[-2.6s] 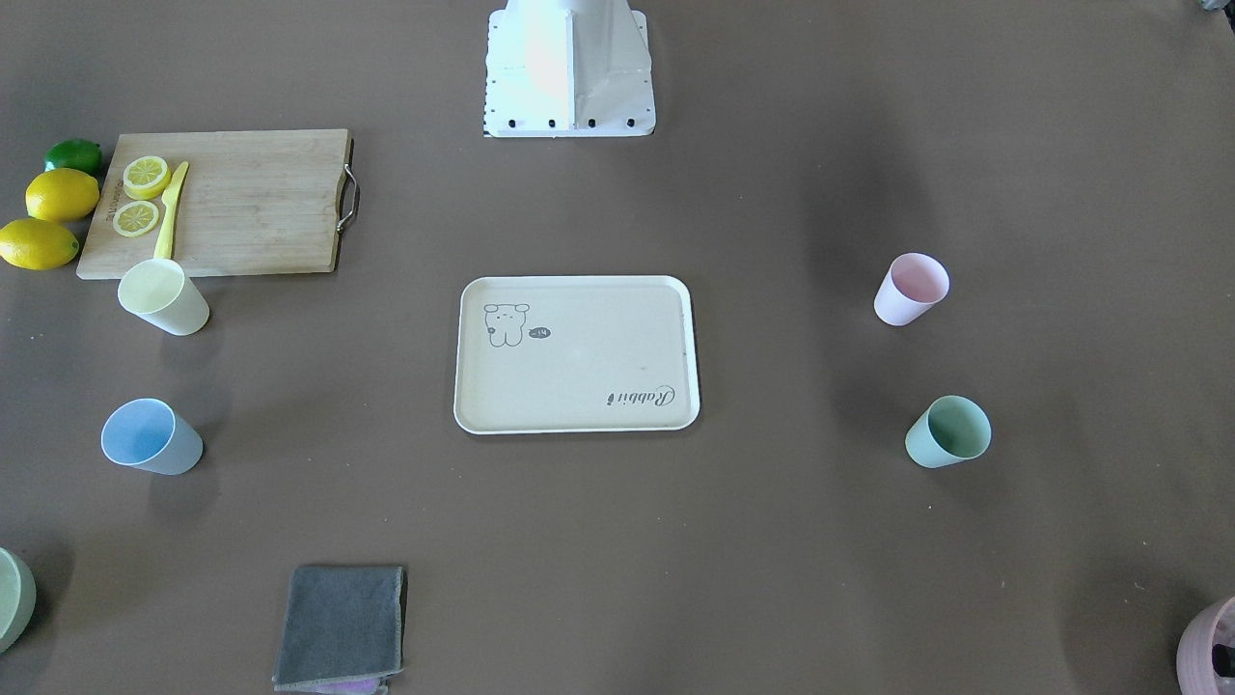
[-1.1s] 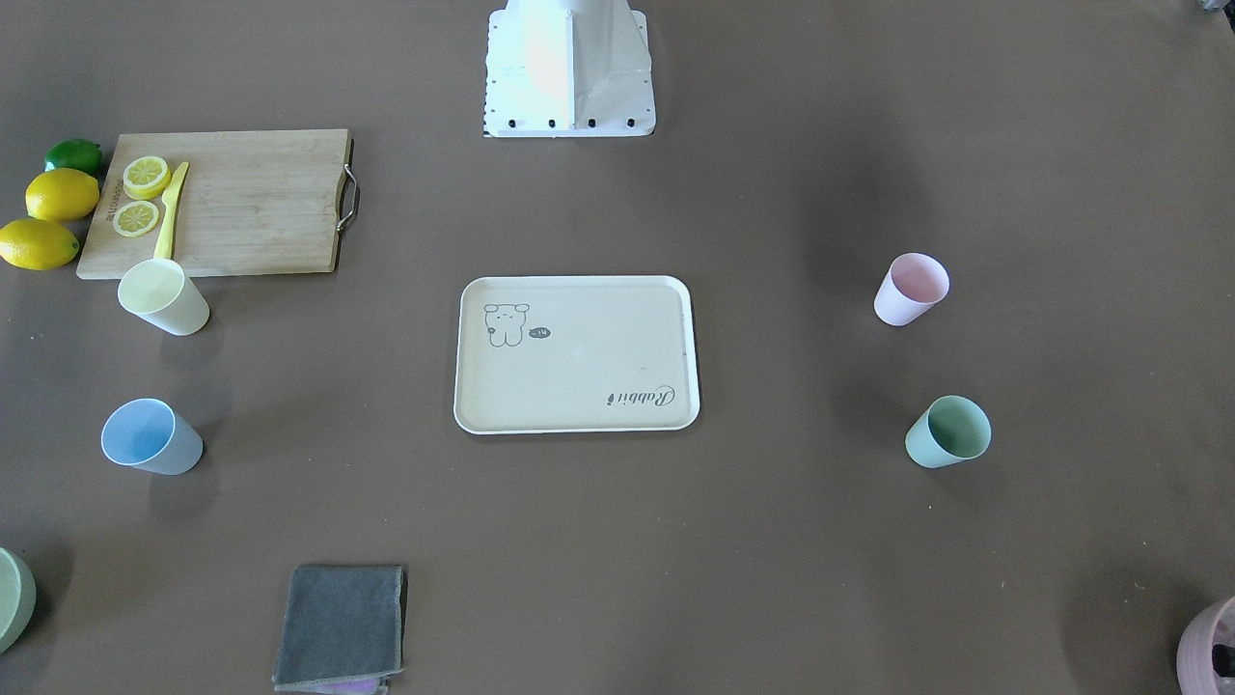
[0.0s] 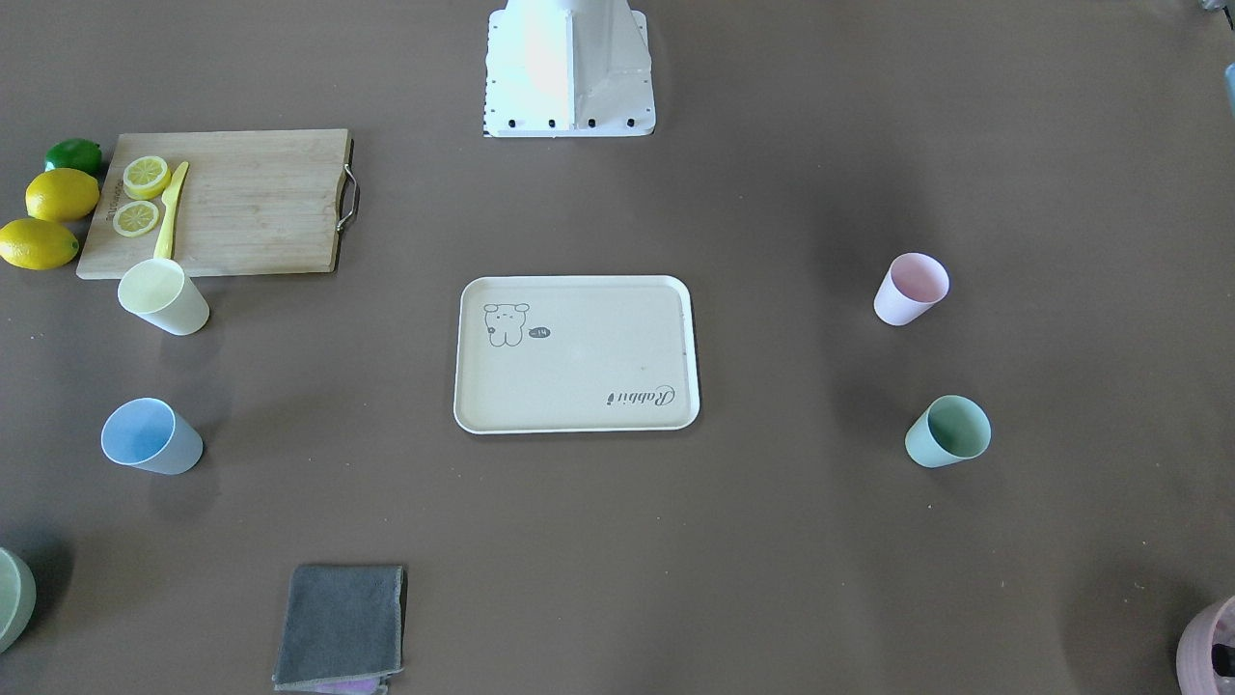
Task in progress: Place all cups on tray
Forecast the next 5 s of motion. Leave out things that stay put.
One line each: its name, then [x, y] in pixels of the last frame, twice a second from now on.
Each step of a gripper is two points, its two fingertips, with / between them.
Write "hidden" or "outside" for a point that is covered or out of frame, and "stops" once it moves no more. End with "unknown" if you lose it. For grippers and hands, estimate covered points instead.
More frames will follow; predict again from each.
green cup: [947, 430] [947, 430] [947, 430] [947, 430] [943, 430] [914, 416] [852, 401] [770, 393] [688, 384] [668, 382] [668, 381]
robot's left gripper: outside [1132, 410]/[1060, 389] [1027, 430]/[966, 414] [985, 432]/[944, 421] [972, 436]/[940, 429] [937, 430]/[935, 429] [850, 400]/[848, 400] [722, 383]/[720, 382] [695, 381]/[692, 380] [760, 381]/[701, 374] [960, 346]/[883, 331]
robot's right gripper: outside outside [4, 358]/outside stops

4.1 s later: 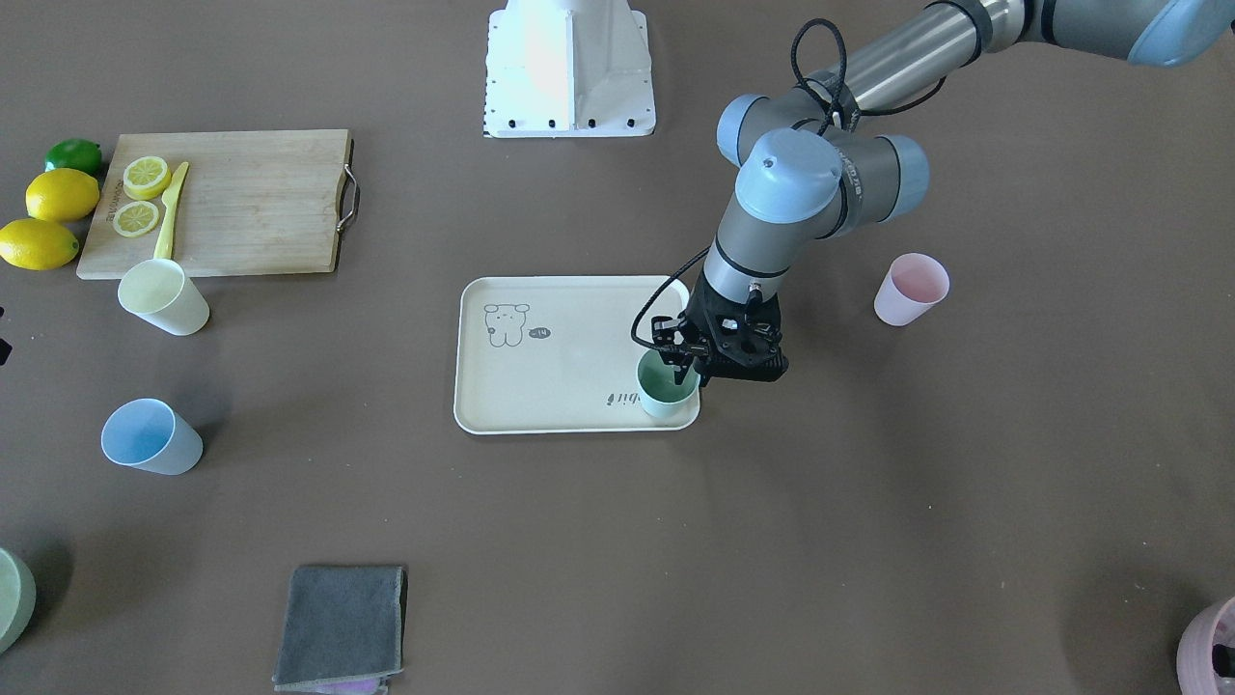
pink cup: [911, 288] [911, 288] [911, 288] [909, 288] [904, 288] [899, 288] [831, 279] [722, 266] [648, 261] [648, 273] [648, 285]
robot's left gripper: [696, 380]/[686, 379] [808, 378]/[738, 369] [997, 330]/[920, 314] [1021, 304]/[950, 289] [968, 302]/[905, 287] [936, 311]/[907, 304] [885, 299]/[883, 298] [752, 279]/[749, 279] [662, 273]/[659, 272] [669, 294]/[667, 294] [697, 302]/[653, 297]
robot's right gripper: [4, 358]/outside [7, 359]/outside [11, 359]/outside [14, 370]/outside [13, 378]/outside [13, 378]/outside [13, 378]/outside [9, 380]/outside [7, 383]/outside [7, 383]/outside [17, 391]/outside

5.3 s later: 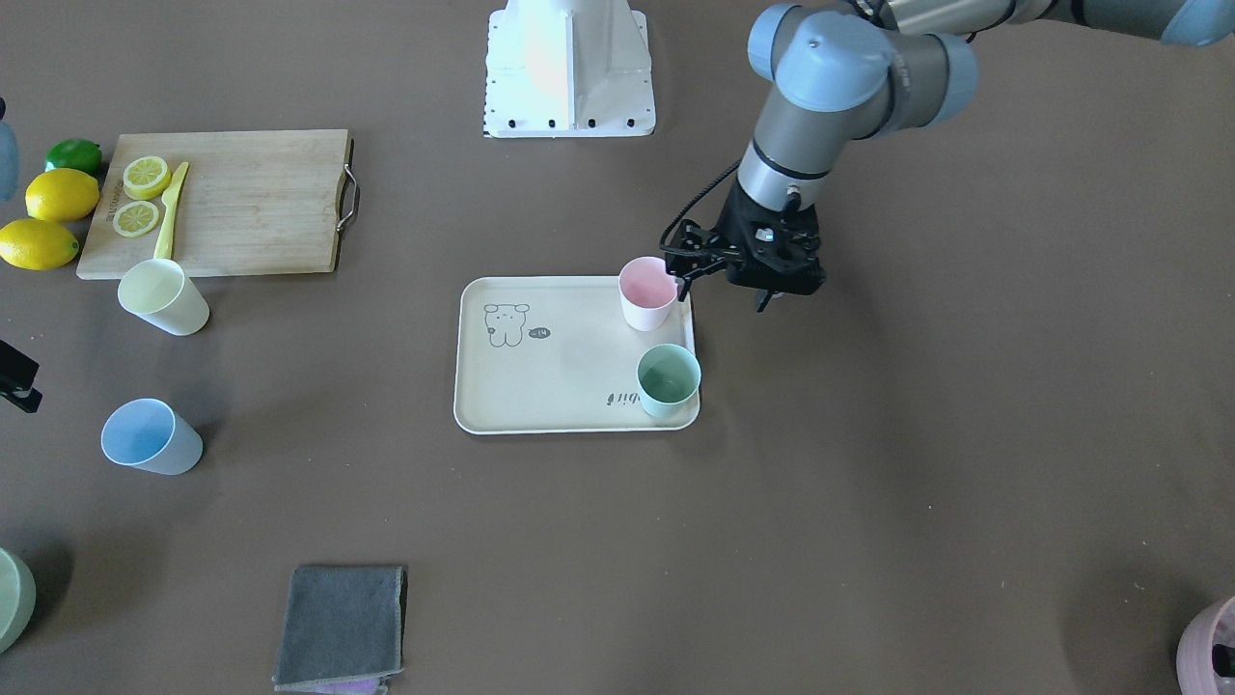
blue cup: [151, 436] [155, 436] [160, 436] [165, 436] [229, 423] [383, 408] [490, 377] stops
robot's left gripper: [752, 307]/[684, 297] [866, 316]/[793, 301] [876, 317]/[803, 302] stops
robot's right gripper: [36, 404]/outside [101, 419]/[16, 427] [139, 433]/[68, 438] [164, 439]/[140, 439] [211, 429]/[208, 429] [370, 411]/[367, 411] [468, 376]/[463, 375] [485, 374]/[428, 370] [352, 342]/[275, 343] [208, 296]/[126, 303] [131, 283]/[53, 294]

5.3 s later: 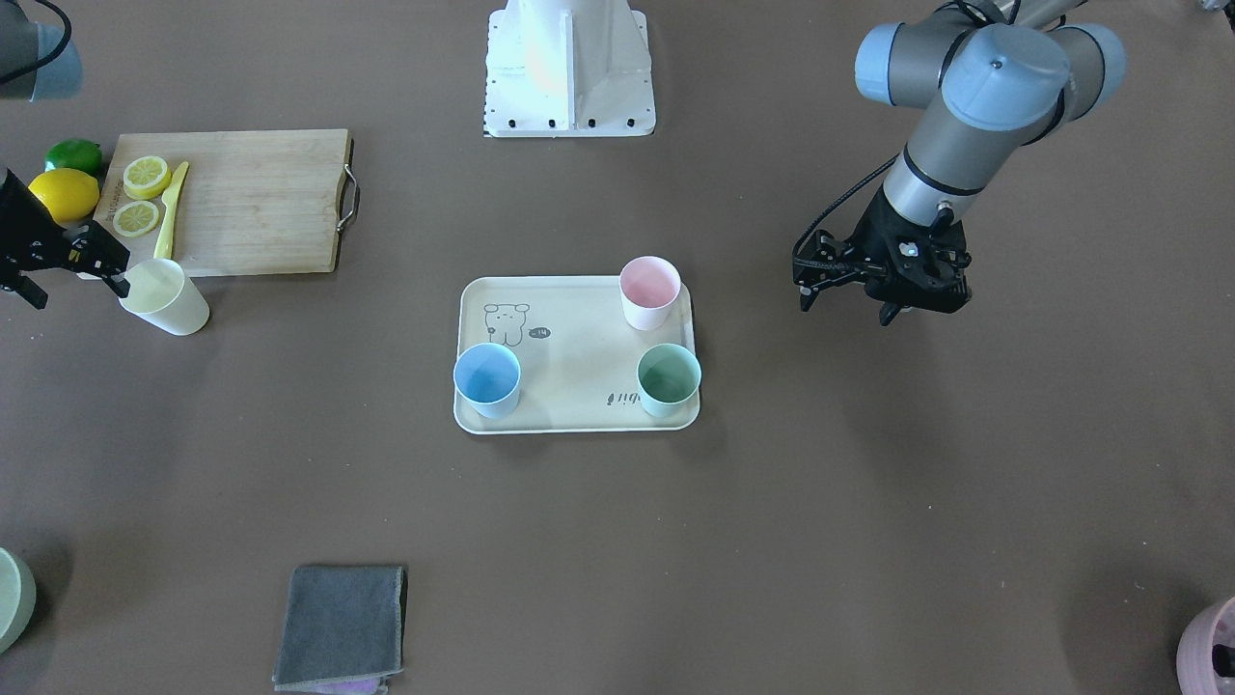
pale yellow cup: [164, 297] [166, 302] [167, 306] [241, 318] [349, 324] [456, 311] [470, 311] [484, 311] stops
robot's left gripper: [879, 320]/[807, 306] [878, 319]/[806, 306] [877, 320]/[805, 306] [875, 321]/[804, 307] [874, 324]/[802, 310] [874, 325]/[802, 312] [873, 326]/[801, 313] [882, 329]/[809, 316] [1031, 336]/[951, 321] outside/[1181, 289] outside
robot's right gripper: [125, 293]/[48, 304] [139, 310]/[71, 318] [150, 314]/[125, 317] [191, 320]/[187, 320] [336, 328]/[333, 328] [440, 311]/[437, 311] [479, 303]/[469, 302] [460, 303]/[393, 299] [242, 336]/[150, 338] outside outside

